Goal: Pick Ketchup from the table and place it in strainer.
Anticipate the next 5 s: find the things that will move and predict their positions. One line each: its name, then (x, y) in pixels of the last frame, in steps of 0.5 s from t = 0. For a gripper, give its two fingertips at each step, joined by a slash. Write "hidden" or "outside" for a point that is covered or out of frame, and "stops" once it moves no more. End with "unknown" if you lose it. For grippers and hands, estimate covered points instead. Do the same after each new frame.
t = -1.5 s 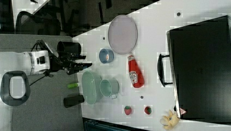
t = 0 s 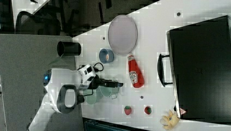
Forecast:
red ketchup bottle: (135, 72) (135, 72) (135, 72) (135, 73) (132, 74) (124, 75) (91, 71) (80, 82) (84, 87) (90, 90) (91, 90)
black robot gripper: (119, 85)/(123, 85) (123, 76)/(127, 76) (130, 79)/(134, 77) (136, 80)/(141, 77) (133, 80)/(138, 78) (124, 79)/(129, 78) (92, 77)/(96, 76) (81, 86)/(85, 86) (85, 91)/(88, 90) (91, 93)/(94, 93) (84, 87)/(89, 91)

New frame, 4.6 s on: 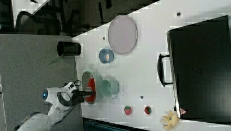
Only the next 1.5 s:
black robot gripper: (92, 94)/(95, 93) (83, 86)/(88, 90) (74, 79)/(81, 87) (66, 72)/(75, 85)

